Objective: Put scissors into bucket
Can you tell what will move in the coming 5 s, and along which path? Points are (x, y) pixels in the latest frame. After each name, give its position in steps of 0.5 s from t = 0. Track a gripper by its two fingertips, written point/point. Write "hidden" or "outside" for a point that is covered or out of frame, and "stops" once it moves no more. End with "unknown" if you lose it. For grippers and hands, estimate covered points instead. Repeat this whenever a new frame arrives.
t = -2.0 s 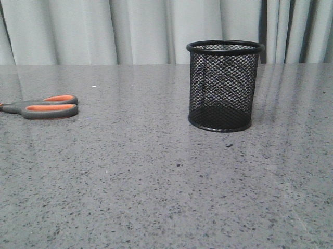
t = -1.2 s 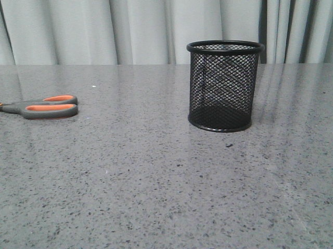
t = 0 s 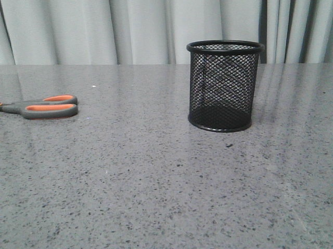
grey and orange scissors: (27, 107) (27, 107) (27, 107) (27, 107) (27, 107) (27, 107) (27, 107) (27, 107) (27, 107) (30, 104) (34, 99)
robot's left gripper: outside outside outside outside outside outside outside (6, 97)/outside (11, 104)/outside (9, 107)/(0, 113) (14, 56)/(11, 61)

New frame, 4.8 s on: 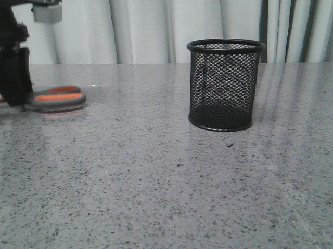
grey and orange scissors: (34, 99) hidden hidden hidden hidden hidden hidden hidden (259, 8) (257, 11) (248, 27)
robot's left gripper: (14, 98)/(9, 102) outside outside outside outside outside outside outside outside stops

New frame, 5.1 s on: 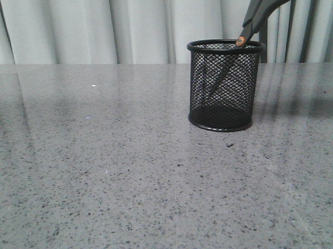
grey and orange scissors: (246, 31) (248, 48) stops

